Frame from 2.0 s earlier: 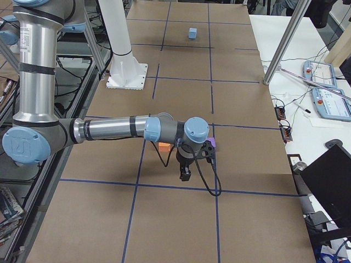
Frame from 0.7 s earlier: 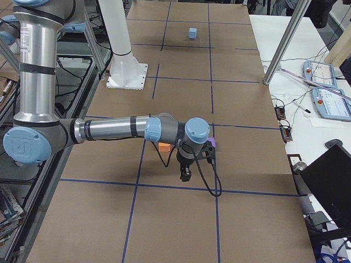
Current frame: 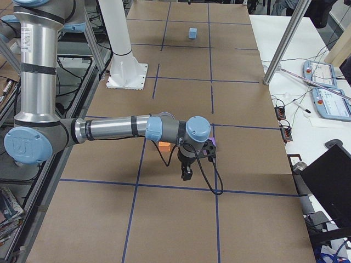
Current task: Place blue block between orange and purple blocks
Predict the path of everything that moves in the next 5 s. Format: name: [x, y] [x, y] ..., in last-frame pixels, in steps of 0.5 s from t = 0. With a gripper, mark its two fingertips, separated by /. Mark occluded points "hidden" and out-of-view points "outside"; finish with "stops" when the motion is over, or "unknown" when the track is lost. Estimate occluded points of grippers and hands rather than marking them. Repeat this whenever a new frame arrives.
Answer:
light blue block: [192, 33] [192, 33] [192, 33] [192, 33] [193, 35] [192, 44] [191, 56] [190, 65] [189, 73] [190, 76] hidden
robot's left gripper: [191, 3]/[189, 6] [194, 18]/[193, 22] [193, 26]/[191, 30] [192, 29]/[191, 34] [192, 34]/[191, 39] [197, 40]/[197, 42] [190, 59]/[189, 63] [188, 72]/[188, 77] [189, 75]/[188, 80] [190, 74]/[189, 81] [197, 64]/[196, 70]
robot's right gripper: [180, 159]/[183, 177] [181, 159]/[184, 177] [181, 159]/[184, 178] [180, 159]/[184, 177] [180, 159]/[184, 177] [180, 158]/[184, 176] [181, 157]/[185, 175] [182, 156]/[187, 174] [182, 155]/[187, 173] [184, 153]/[189, 171] [196, 136]/[200, 152]

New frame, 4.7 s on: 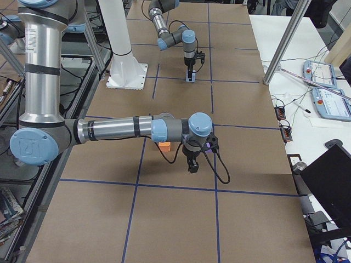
light blue block: [190, 76] hidden hidden hidden [190, 76] [190, 76] [190, 76] [191, 81] [190, 102] [190, 120] [188, 136]
robot's left gripper: [192, 73]/[191, 80] [198, 57]/[198, 62] [197, 36]/[197, 39] [197, 20]/[195, 23] [196, 18]/[195, 22] stops
robot's right gripper: [187, 150]/[192, 167] [200, 122]/[202, 137] [199, 85]/[199, 97] [195, 69]/[193, 79] [192, 69]/[191, 79] [192, 70]/[190, 80] [193, 73]/[192, 81] [193, 76]/[193, 81] [193, 94]/[194, 100] [193, 123]/[192, 130] [191, 135]/[190, 142]

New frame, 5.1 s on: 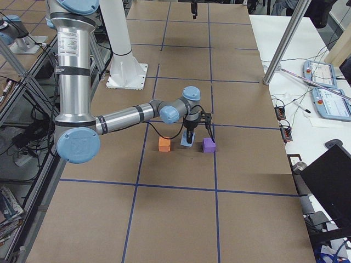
robot's left gripper: [196, 17]/[194, 20] [195, 17]/[194, 20] [195, 17]/[194, 20] [195, 17]/[194, 20] [195, 17]/[194, 20] [195, 19]/[194, 22] [195, 18]/[192, 23] [198, 10]/[194, 14] [195, 1]/[194, 4] outside/[193, 2] outside/[193, 1]
robot's right gripper: [190, 136]/[190, 143] [192, 139]/[191, 146] [192, 140]/[192, 146] [192, 140]/[192, 146] [192, 138]/[191, 147] [193, 133]/[193, 145] [194, 139]/[195, 154] [186, 152]/[188, 170] [182, 162]/[183, 181] stops

